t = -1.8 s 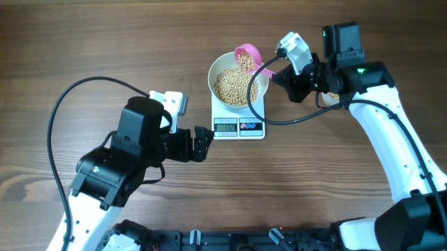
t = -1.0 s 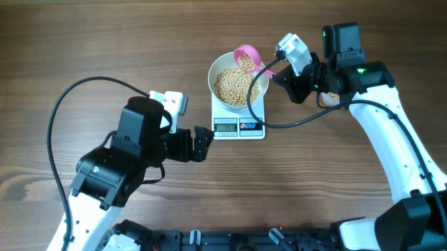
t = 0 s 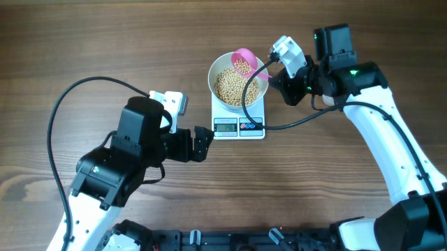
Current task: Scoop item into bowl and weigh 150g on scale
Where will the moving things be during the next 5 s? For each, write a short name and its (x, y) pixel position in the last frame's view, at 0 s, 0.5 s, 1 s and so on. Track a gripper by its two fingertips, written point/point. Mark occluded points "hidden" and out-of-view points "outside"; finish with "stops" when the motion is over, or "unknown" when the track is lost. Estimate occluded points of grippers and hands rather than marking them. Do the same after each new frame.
pink plastic scoop: (249, 63) (248, 62) (248, 61) (248, 61) (248, 61) (248, 61) (247, 58) (321, 29) (371, 75) (356, 80) (355, 96)
robot's right gripper: (271, 81)/(271, 81) (271, 78)/(271, 78) (271, 78)/(271, 78) (273, 77)/(274, 77) (270, 78)/(271, 78) (270, 78)/(271, 78) (266, 77)/(266, 77) (334, 55)/(334, 55) (372, 93)/(372, 93) (357, 94)/(362, 93) (353, 75)/(397, 75)

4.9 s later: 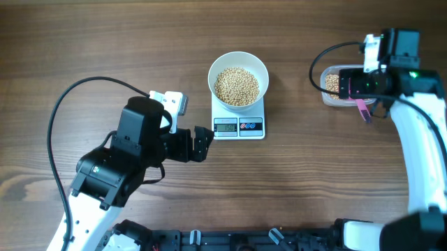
robot's left gripper: (177, 127)/(212, 134) (177, 127)/(212, 134) (177, 127)/(212, 134) (177, 128)/(212, 135) (177, 127)/(212, 134) (178, 127)/(212, 134) (177, 127)/(212, 134) (177, 127)/(212, 134) (178, 127)/(212, 134) (178, 125)/(213, 132) (141, 122)/(179, 124)
robot's right gripper: (345, 82)/(384, 80) (347, 110)/(391, 115) (334, 102)/(373, 108) (350, 110)/(395, 113) (336, 126)/(377, 126) (333, 125)/(373, 125) stops

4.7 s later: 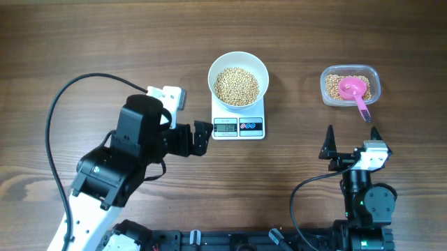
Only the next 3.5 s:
robot's left gripper: (176, 120)/(212, 127) (135, 131)/(172, 133) (133, 132)/(169, 135) (124, 132)/(161, 134) (124, 131)/(162, 134) (119, 132)/(156, 133) stops

